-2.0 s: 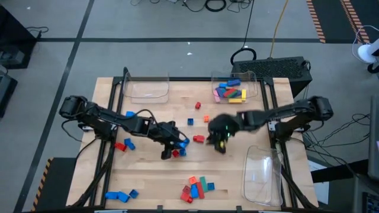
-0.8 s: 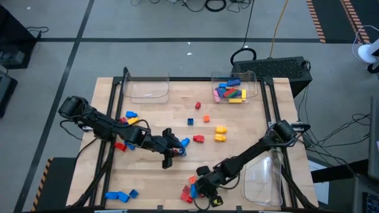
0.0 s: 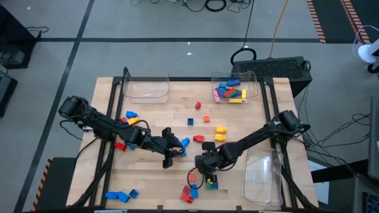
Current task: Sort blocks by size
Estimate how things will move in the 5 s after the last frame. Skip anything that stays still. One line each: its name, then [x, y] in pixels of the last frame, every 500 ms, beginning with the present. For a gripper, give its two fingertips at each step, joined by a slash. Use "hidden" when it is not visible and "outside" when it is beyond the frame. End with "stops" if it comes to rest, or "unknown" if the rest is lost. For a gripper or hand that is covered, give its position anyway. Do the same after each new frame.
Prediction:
orange cube: [206, 119] [206, 119] [206, 119] [206, 116] [206, 112] hidden hidden hidden hidden hidden [206, 110]
robot's left gripper: [182, 147]/[183, 153] [182, 146]/[183, 152] [182, 144]/[183, 150] [181, 144]/[182, 149] [181, 144]/[182, 149] [181, 144]/[182, 149] [174, 139]/[175, 144] [172, 137]/[173, 142] stops
robot's right gripper: [202, 166]/[202, 162] [210, 164]/[204, 155] [208, 159]/[203, 152] [206, 153]/[205, 151] [215, 137]/[215, 136] [209, 118]/[209, 116] [197, 114]/[199, 107] [197, 115]/[198, 109] [197, 119]/[198, 113] [199, 117]/[200, 116] [220, 93]/[220, 92]

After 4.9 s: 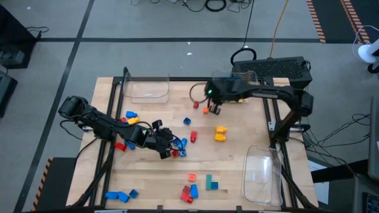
robot's right gripper: [215, 97]/[215, 96] [224, 87]/[227, 84] [223, 97]/[227, 91] [218, 121]/[220, 116] [212, 167]/[210, 161] [211, 181]/[205, 176] [214, 180]/[206, 176] [210, 178]/[206, 175] [209, 167]/[207, 165] [213, 132]/[212, 129] [224, 88]/[226, 86]

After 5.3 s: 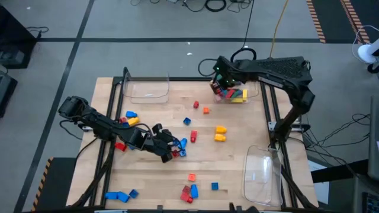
long green block: [220, 79] hidden hidden hidden hidden [220, 92] stops
yellow studded block: [133, 121] [133, 121] [133, 121] [133, 121] [133, 121] [129, 124] [127, 127] stops
robot's left gripper: [174, 139]/[176, 145] [169, 138]/[171, 143] [148, 127]/[151, 132] [132, 112]/[139, 120] [126, 107]/[135, 113] [125, 113]/[135, 118] [125, 111]/[137, 115] [127, 114]/[138, 118] [130, 115]/[139, 118] [139, 101]/[148, 104] [135, 85]/[145, 89]
robot's right gripper: [222, 86]/[224, 85] [221, 91]/[226, 88] [220, 107]/[224, 104] [205, 106]/[207, 103] [197, 122]/[198, 118] [200, 127]/[201, 122] [199, 127]/[200, 122] [199, 127]/[200, 122] [205, 127]/[206, 122] [207, 129]/[208, 124] [199, 126]/[200, 121]

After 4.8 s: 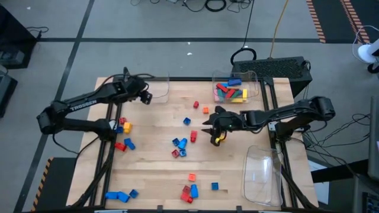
yellow studded block: [127, 127] [127, 127] [127, 127] [127, 127] [127, 127] [127, 127] [127, 127] [130, 127] [137, 128] stops
robot's left gripper: [136, 88]/[146, 93] [136, 83]/[146, 87] [135, 84]/[147, 90] [126, 108]/[136, 114] [125, 118]/[136, 124] [125, 122]/[135, 129] [124, 125]/[134, 132] [129, 126]/[139, 133] [133, 122]/[144, 129] [133, 124]/[143, 131] [136, 126]/[140, 129]
robot's right gripper: [202, 129]/[203, 124] [198, 126]/[199, 121] [194, 126]/[195, 121] [194, 127]/[195, 121] [194, 127]/[195, 121] [193, 122]/[194, 116] stops

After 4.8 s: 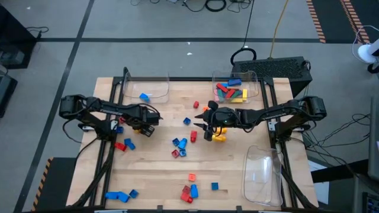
yellow studded block: [138, 128] hidden hidden hidden [146, 88] [150, 85] stops
robot's left gripper: [135, 125]/[141, 130] [140, 123]/[144, 126] [143, 102]/[147, 106] [139, 84]/[143, 86] [137, 85]/[146, 90] [141, 106]/[145, 112] [134, 132]/[135, 141] [125, 141]/[124, 149] [124, 140]/[121, 154] [122, 141]/[121, 153] [121, 143]/[121, 150]

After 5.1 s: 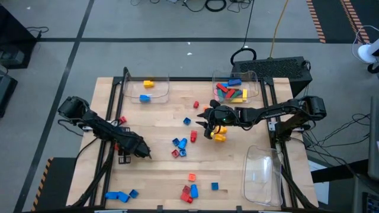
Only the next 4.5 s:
red studded block: [120, 147] hidden hidden hidden [153, 92] hidden hidden hidden [157, 91] [157, 91]
robot's left gripper: [122, 144]/[122, 150] [132, 136]/[132, 142] [140, 112]/[141, 117] [145, 90]/[147, 95] [145, 84]/[149, 89] [142, 84]/[149, 91] [150, 93]/[156, 102] [163, 105]/[168, 115] [169, 115]/[173, 125] [171, 119]/[175, 129]
robot's right gripper: [196, 121]/[197, 116] [196, 121]/[197, 116] [195, 121]/[197, 116] [195, 121]/[197, 116] [195, 122]/[196, 117] [193, 125]/[193, 119] [190, 135]/[189, 130] [194, 137]/[193, 131] [196, 141]/[194, 129] [192, 141]/[191, 132]

